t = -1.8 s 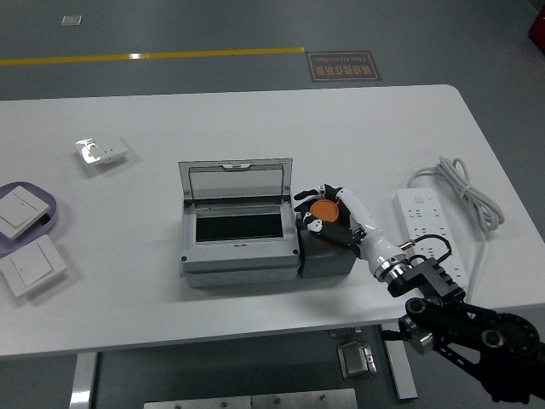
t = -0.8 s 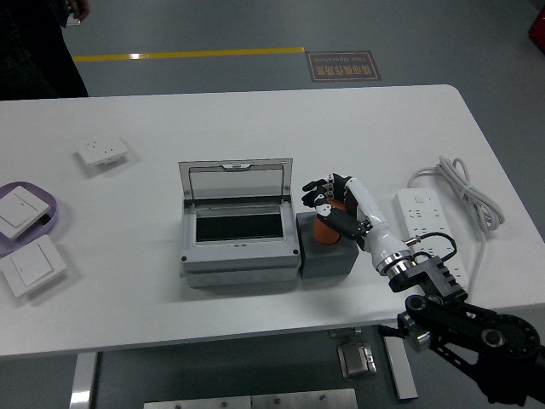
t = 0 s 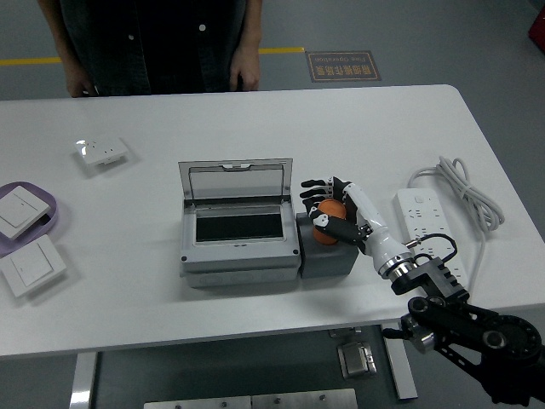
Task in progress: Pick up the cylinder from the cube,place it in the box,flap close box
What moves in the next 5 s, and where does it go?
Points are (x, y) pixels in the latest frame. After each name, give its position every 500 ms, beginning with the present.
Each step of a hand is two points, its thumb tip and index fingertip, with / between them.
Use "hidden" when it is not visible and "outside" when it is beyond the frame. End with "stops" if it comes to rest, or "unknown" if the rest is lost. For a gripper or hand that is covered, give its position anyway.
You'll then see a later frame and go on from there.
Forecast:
orange cylinder: (329, 222) (328, 222) (328, 222) (328, 222) (329, 220) (329, 205) (296, 176) (233, 204) (241, 216) (240, 216) (235, 221)
black and white robot hand: (311, 210)/(301, 184) (295, 212)/(301, 184) (297, 216)/(302, 186) (304, 218)/(302, 188) (312, 214)/(304, 195) (312, 198)/(304, 183) (275, 170)/(266, 155) (198, 212)/(190, 180) (214, 232)/(203, 198) (211, 232)/(200, 195) (198, 235)/(191, 187)
human hand on the left: (94, 94)/(83, 102) (155, 82)/(154, 88) (150, 89)/(144, 95) (147, 93)/(139, 99) (148, 93)/(139, 99) (148, 93)/(140, 99) (148, 93)/(140, 99) (149, 93)/(140, 99) (149, 93)/(141, 99) (152, 88)/(144, 96) (170, 120)/(159, 140)
human hand on the right: (233, 90)/(245, 95) (319, 88)/(330, 92) (294, 95)/(308, 101) (272, 102)/(289, 105) (265, 105)/(284, 104) (265, 105)/(284, 104) (265, 105)/(284, 104) (265, 105)/(284, 104) (265, 105)/(284, 104) (269, 106)/(282, 111) (274, 135)/(297, 156)

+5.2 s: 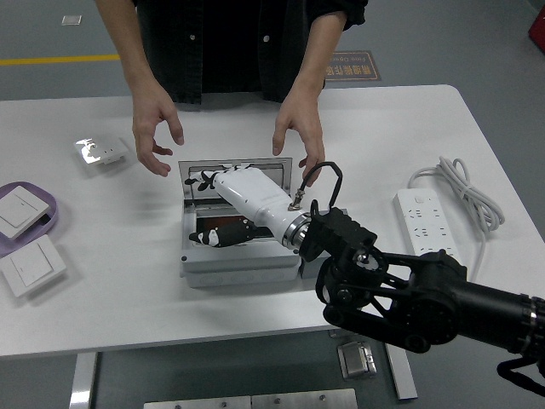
orange cylinder: (232, 224) (244, 224) stops
transparent hinged box lid: (236, 181) (236, 181) (236, 183) (235, 189) (238, 220) stops
black and white robot hand: (190, 237)/(186, 181) (181, 181)/(186, 126) (202, 181)/(204, 150) (210, 198)/(210, 168) (223, 208)/(224, 184) (304, 129)/(308, 101) (441, 74)/(452, 49) outside (520, 7)/(535, 2) (530, 5)/(539, 1) (529, 13)/(534, 7)
human hand on the left: (181, 143)/(169, 170) (204, 161)/(182, 203) (206, 162)/(182, 204) (206, 166)/(182, 204) (203, 163)/(183, 193) (81, 38)/(87, 55) outside outside outside outside outside
human hand on the right: (276, 154)/(307, 185) (273, 156)/(302, 184) (271, 157)/(303, 185) (271, 160)/(303, 186) (270, 162)/(301, 185) (241, 69)/(251, 73) (71, 89)/(63, 98) outside outside outside outside

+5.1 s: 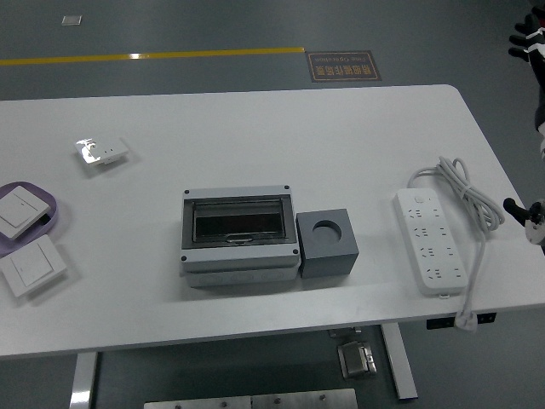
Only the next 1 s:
black and white robot hand: (528, 15)/(533, 9) (499, 30)/(503, 23) (497, 39)/(501, 32)

